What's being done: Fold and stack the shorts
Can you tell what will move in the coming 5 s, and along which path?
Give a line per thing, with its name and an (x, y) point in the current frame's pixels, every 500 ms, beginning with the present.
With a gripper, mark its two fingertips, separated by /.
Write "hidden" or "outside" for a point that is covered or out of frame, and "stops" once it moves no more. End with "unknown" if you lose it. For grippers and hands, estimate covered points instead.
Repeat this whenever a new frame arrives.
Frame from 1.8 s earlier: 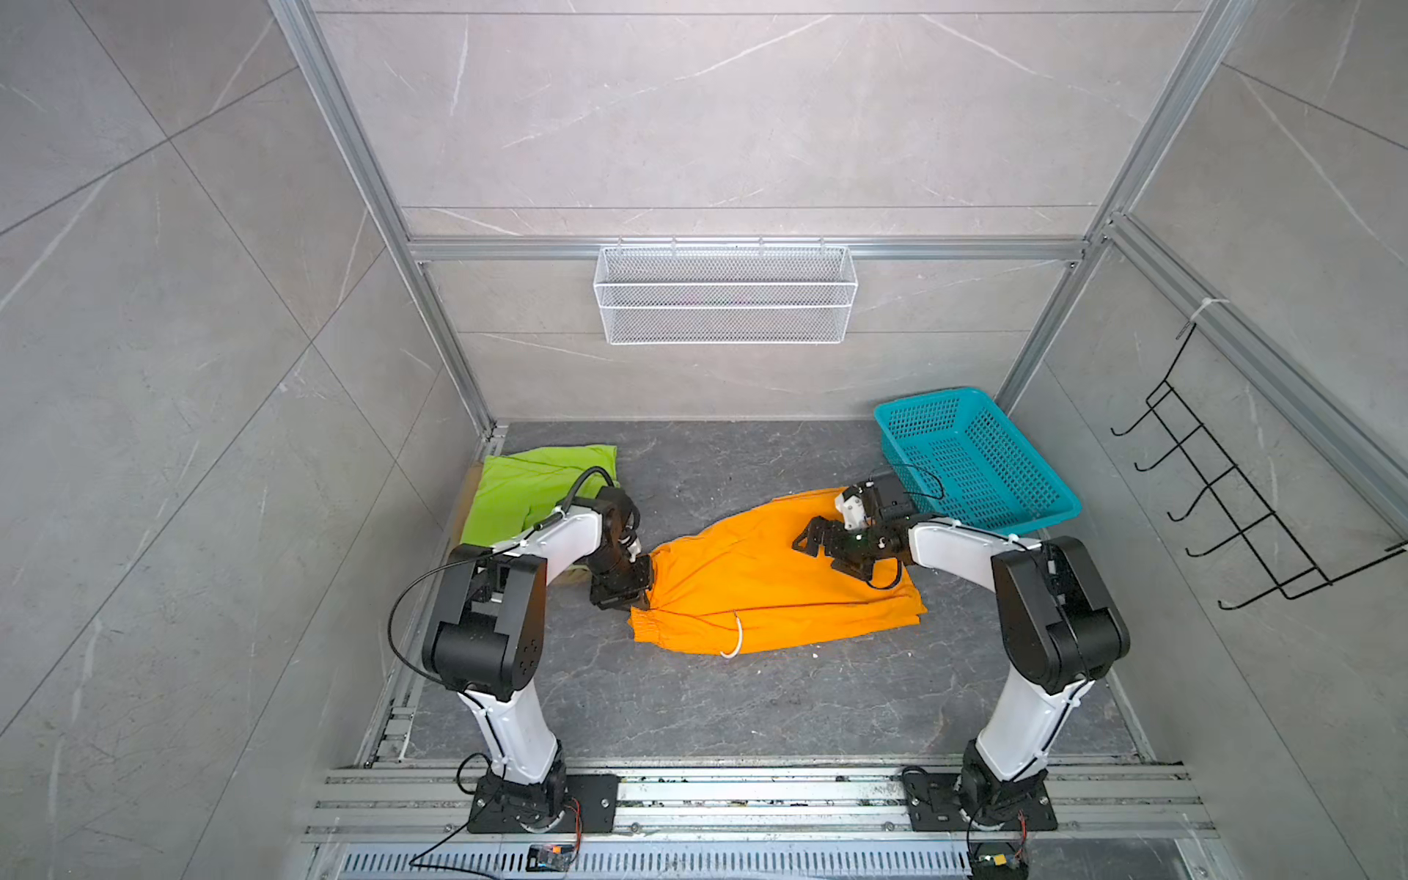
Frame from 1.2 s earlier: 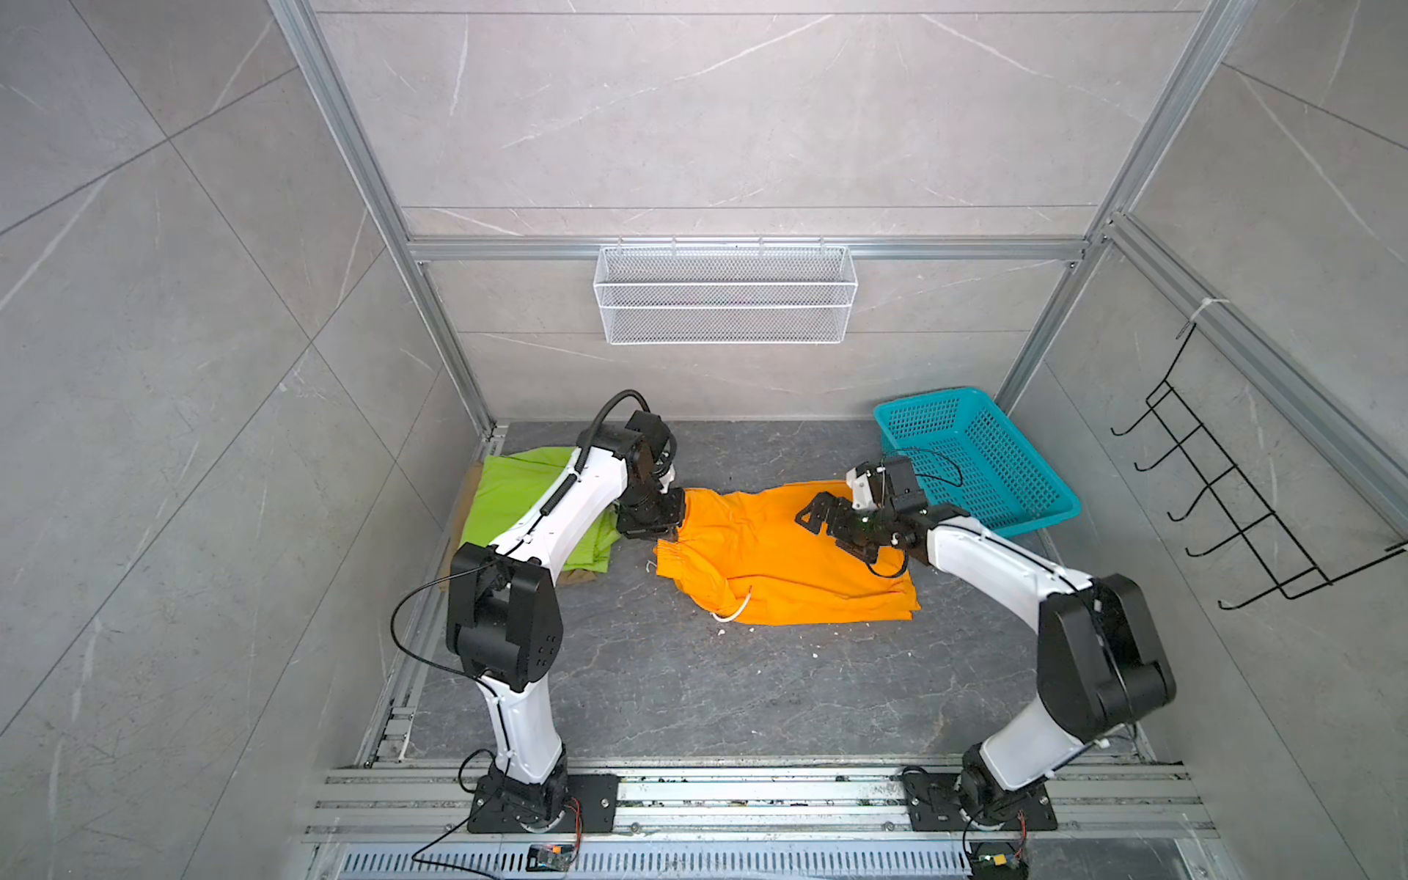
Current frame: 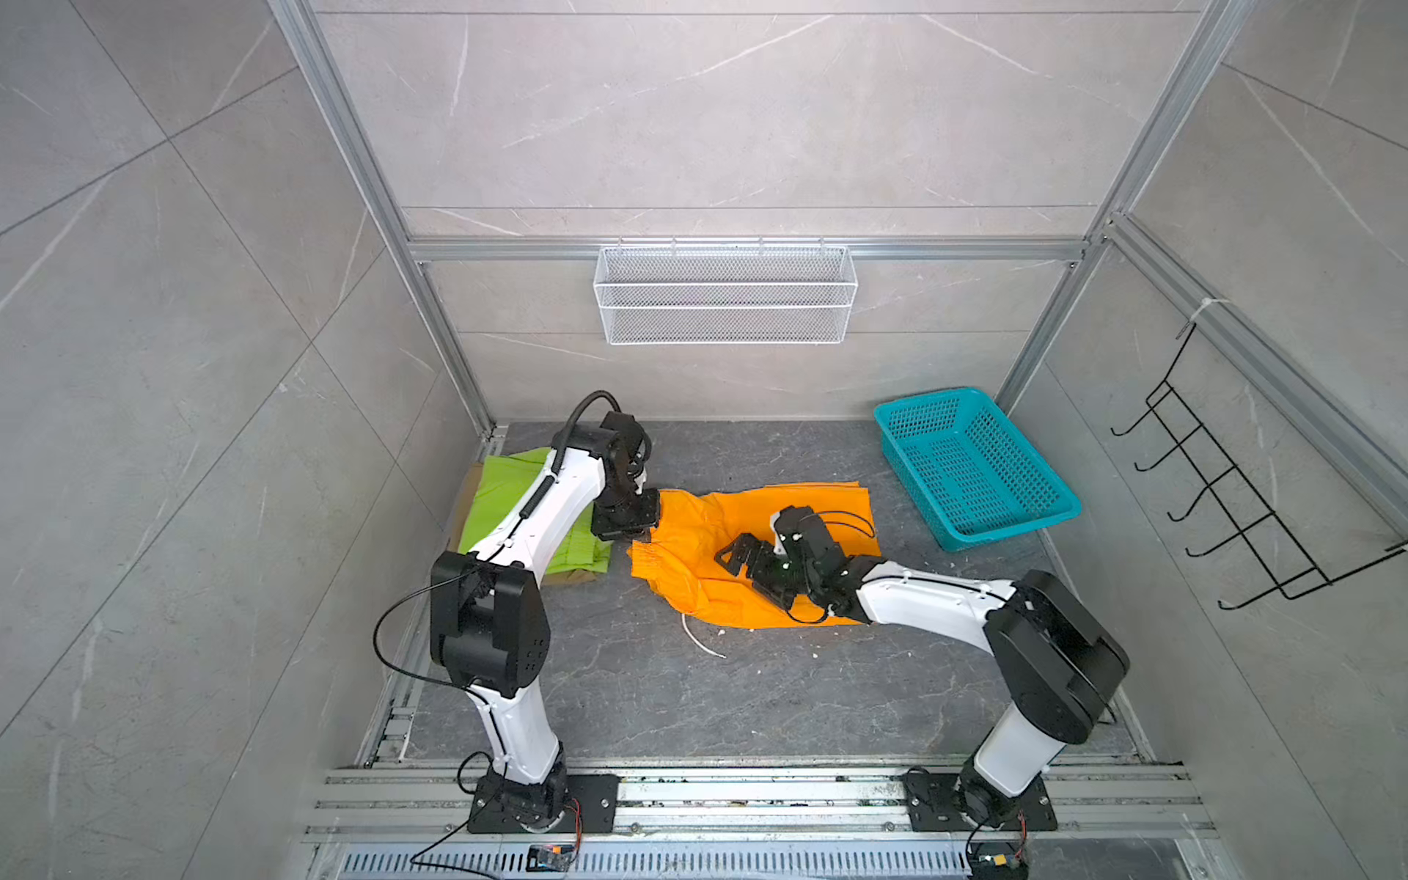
orange shorts: (759, 557) (752, 552) (746, 543) (732, 538) (730, 535) (704, 523) (706, 520) (725, 518) (735, 519) stops
robot's left gripper: (643, 538)/(647, 538) (634, 534)/(638, 534) (637, 505)/(640, 505) (623, 504)/(627, 504) (623, 503)/(627, 502) (600, 486)/(604, 486) (626, 473)/(630, 472) (700, 467)/(704, 466) (746, 477)/(749, 475) (741, 497)/(774, 469) (685, 511)/(710, 478)
robot's right gripper: (716, 557)/(752, 583) (711, 559)/(747, 587) (695, 468)/(724, 498) (689, 463)/(717, 494) (677, 459)/(706, 488) (682, 452)/(720, 476) (756, 522)/(800, 537) (749, 534)/(791, 551) (742, 533)/(784, 549) (782, 530)/(826, 546) (739, 485)/(784, 501)

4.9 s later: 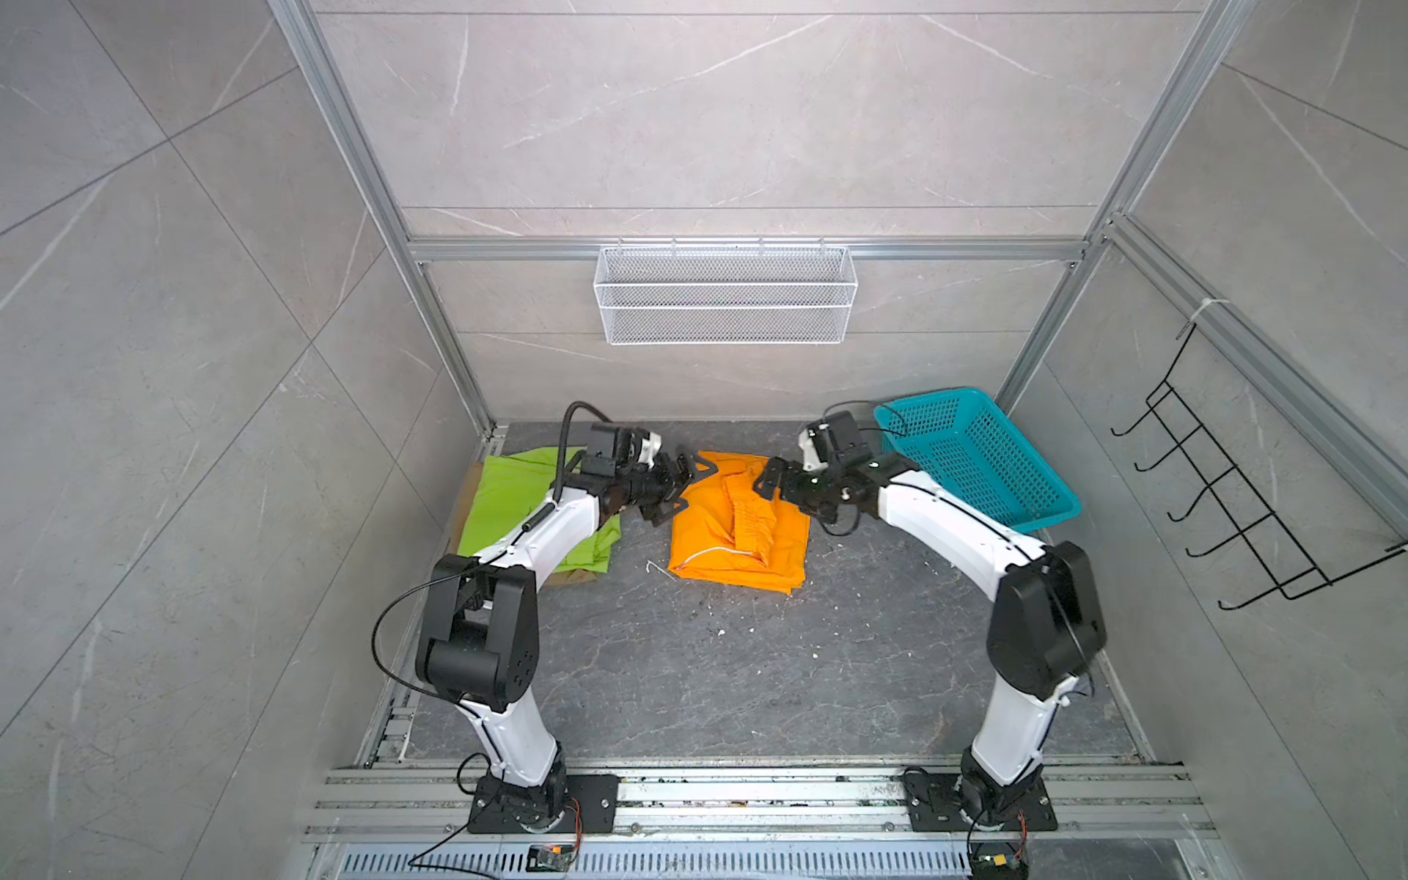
robot's left gripper: (691, 500)/(718, 469) (695, 545)/(713, 508) (690, 559)/(706, 523) (687, 562)/(707, 527) (700, 530)/(723, 499) (699, 575)/(722, 546) (700, 545)/(726, 516) (689, 575)/(716, 544) (662, 511)/(700, 491) (658, 541)/(694, 522) (683, 546)/(708, 534)
robot's right gripper: (756, 487)/(800, 505) (725, 495)/(772, 504) (744, 523)/(793, 522) (833, 504)/(886, 514) (715, 472)/(751, 497) (748, 480)/(783, 500) (770, 470)/(804, 494) (746, 525)/(778, 548) (773, 494)/(808, 514) (797, 518)/(836, 538) (804, 532)/(842, 553)

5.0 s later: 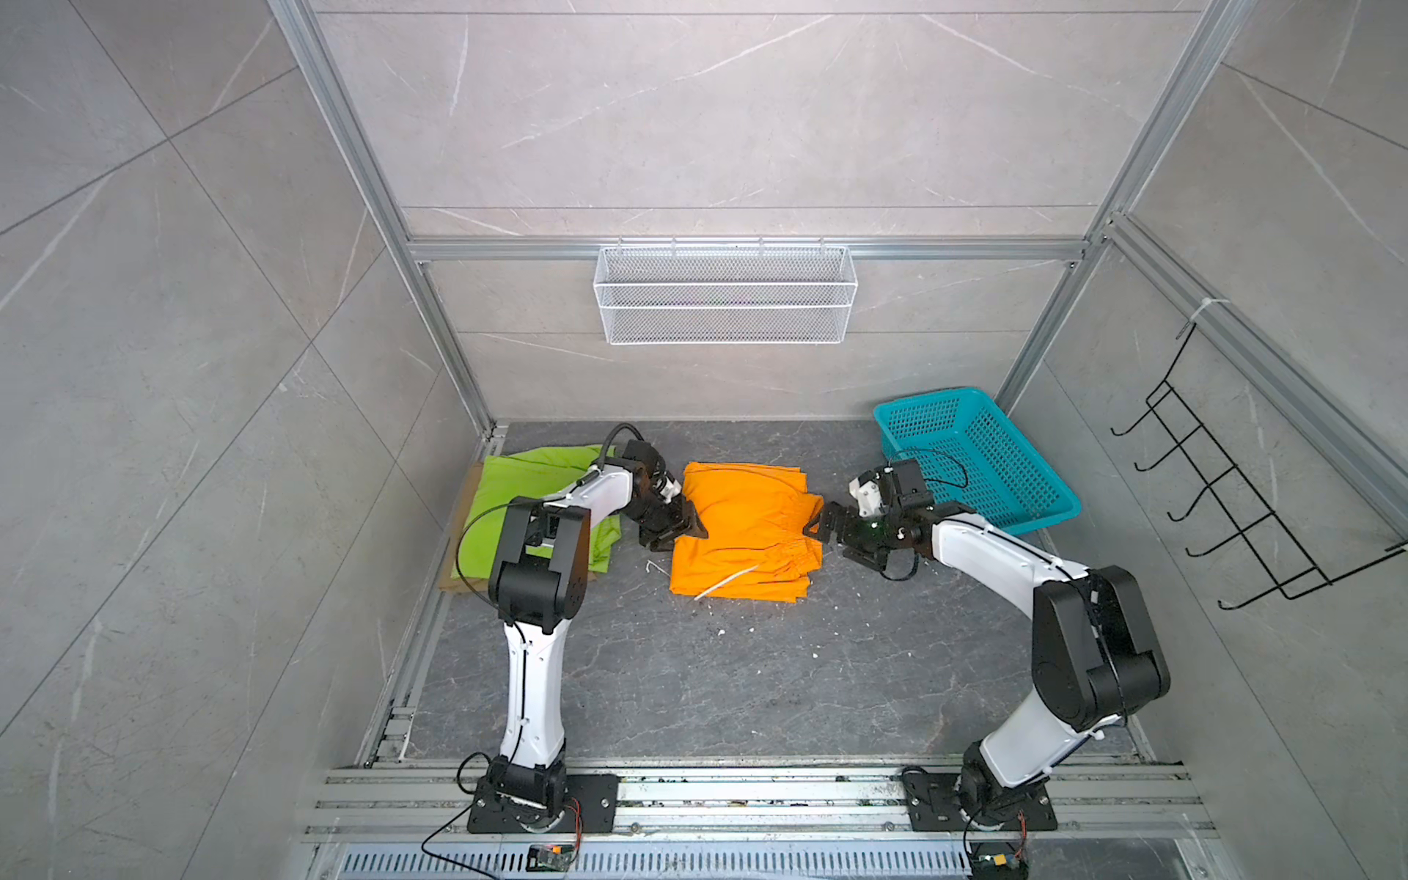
orange shorts: (746, 532) (722, 527) (657, 516) (606, 499) (575, 491) (549, 494) (535, 506) (541, 505) (563, 500) stops
robot's left gripper: (686, 545)/(708, 535) (677, 528)/(678, 528) (598, 486)/(599, 486) (567, 455)/(568, 455) (520, 464)/(521, 464) (477, 491)/(478, 491) (467, 518)/(480, 511) (483, 490)/(528, 462) (514, 549)/(568, 532) (516, 566)/(569, 552) (520, 556)/(573, 545)
robot's right gripper: (804, 532)/(842, 553) (806, 526)/(844, 548) (777, 516)/(813, 537) (730, 534)/(768, 550) (728, 528)/(766, 543) (714, 526)/(752, 541) (714, 525)/(755, 539) (813, 467)/(866, 475) (909, 515)/(968, 524) (922, 541)/(979, 556) (927, 534)/(984, 554)

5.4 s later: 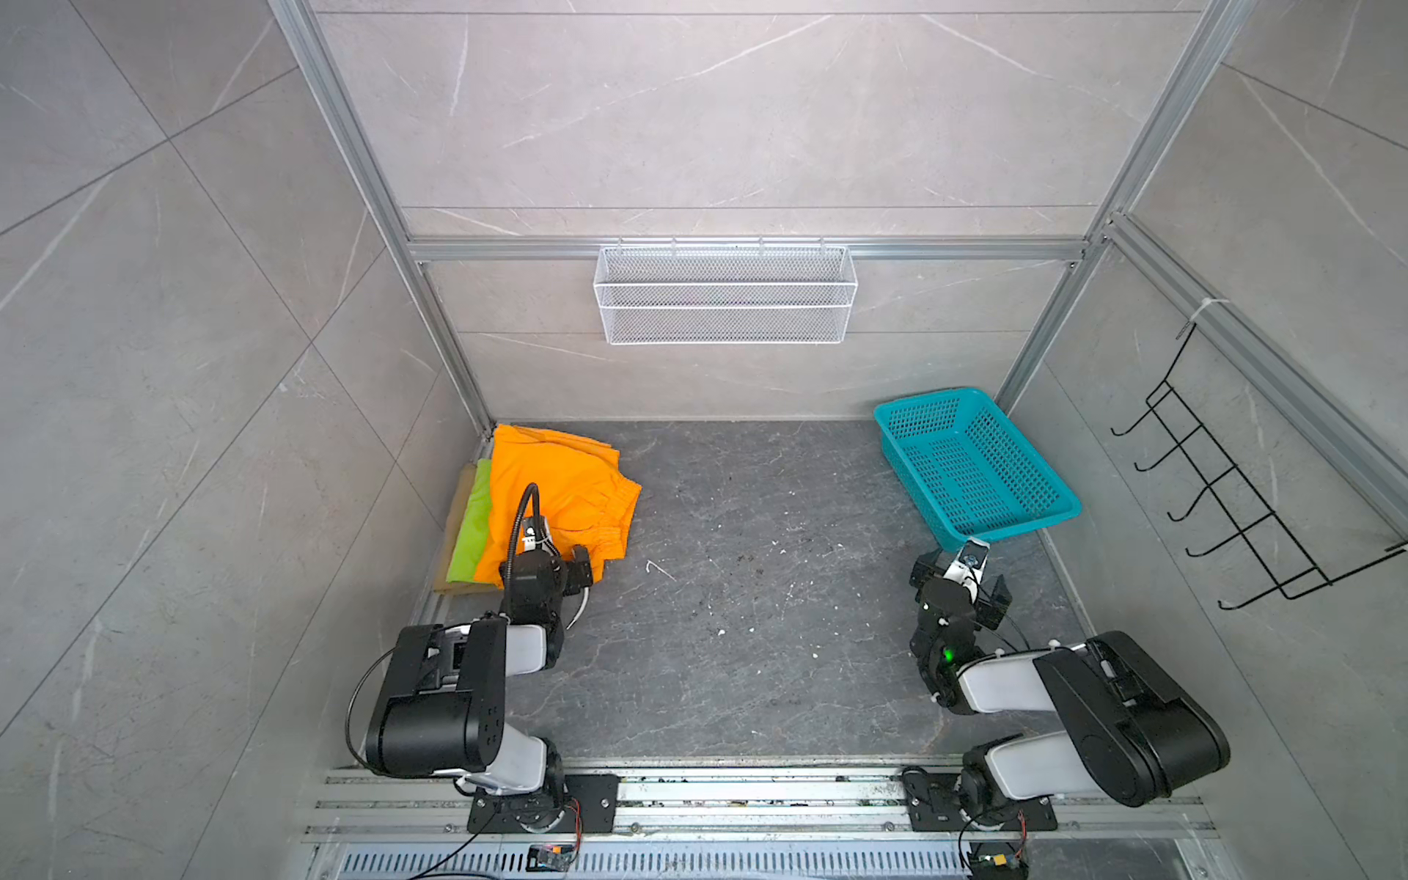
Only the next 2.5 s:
robot's right gripper: (940, 551)/(998, 577) (921, 529)/(977, 543) (907, 532)/(961, 542) stops

